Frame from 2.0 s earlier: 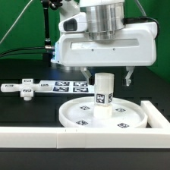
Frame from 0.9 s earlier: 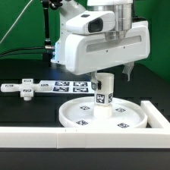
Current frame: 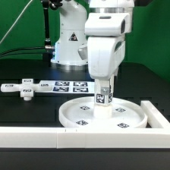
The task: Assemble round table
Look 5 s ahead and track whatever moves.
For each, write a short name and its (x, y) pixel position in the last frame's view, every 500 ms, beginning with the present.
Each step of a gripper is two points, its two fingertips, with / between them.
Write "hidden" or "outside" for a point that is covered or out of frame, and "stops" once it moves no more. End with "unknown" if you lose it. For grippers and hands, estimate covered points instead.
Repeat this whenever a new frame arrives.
gripper: (106, 93)/(112, 84) (107, 94)/(106, 85) (108, 94)/(100, 85) (106, 92)/(101, 86) (103, 92)/(103, 87) (98, 92)/(107, 87) (97, 91)/(110, 88) (94, 90)/(112, 89) (95, 89)/(113, 91) (98, 89)/(112, 92) (102, 88)/(108, 93)

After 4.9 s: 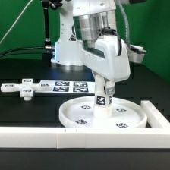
gripper: (101, 88)/(109, 93) (100, 87)/(111, 94) (96, 88)/(116, 93) (91, 85)/(120, 84) (93, 87)/(121, 84) (94, 89)/(117, 82) (99, 90)/(113, 82) (100, 91)/(106, 82) (107, 90)/(101, 82) (111, 91)/(100, 82) (107, 89)/(101, 84)

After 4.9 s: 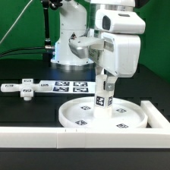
gripper: (107, 89)/(101, 84) (106, 89)/(102, 84) (99, 89)/(106, 84) (97, 88)/(109, 85) (95, 87)/(113, 86) (95, 86)/(114, 87) (97, 85)/(113, 88) (100, 84)/(112, 89) (103, 85)/(109, 89) (105, 84)/(107, 89) (103, 83)/(114, 90)

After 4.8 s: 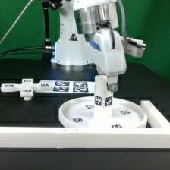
gripper: (105, 82)/(111, 90) (100, 84)/(117, 89) (100, 81)/(128, 81) (96, 82)/(125, 79) (69, 65)/(96, 61) (58, 67)/(85, 63) (41, 67)/(66, 62) (31, 71)/(50, 64) (23, 71)/(40, 65) (8, 73)/(28, 70) (15, 80)/(37, 76)

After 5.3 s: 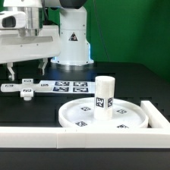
white cross-shaped table base: (27, 88) (27, 88) (27, 88) (27, 88) (27, 88) (27, 88) (27, 88) (30, 85) (43, 74) (71, 57) (78, 54)
gripper: (15, 80)/(37, 76) (12, 82)/(32, 77) (16, 84)/(36, 79) (17, 86)/(36, 81) (17, 89)/(36, 82) (17, 90)/(36, 84) (17, 93)/(36, 86) (20, 91)/(33, 87) (34, 77)/(49, 73) (64, 58)/(81, 55) (68, 55)/(87, 52)

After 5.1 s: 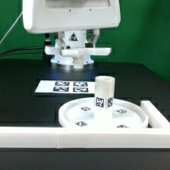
white cross-shaped table base: (78, 54) (90, 59) (102, 65) (106, 67) (106, 72) stops
gripper: (68, 55)/(87, 53) (89, 56)/(107, 54) (94, 66)/(112, 63) (97, 68)/(114, 65) (97, 74)/(114, 71) (97, 75)/(114, 71) (97, 75)/(114, 72) (96, 74)/(117, 73) (97, 73)/(116, 74) (101, 73)/(112, 75) (103, 72)/(109, 75)

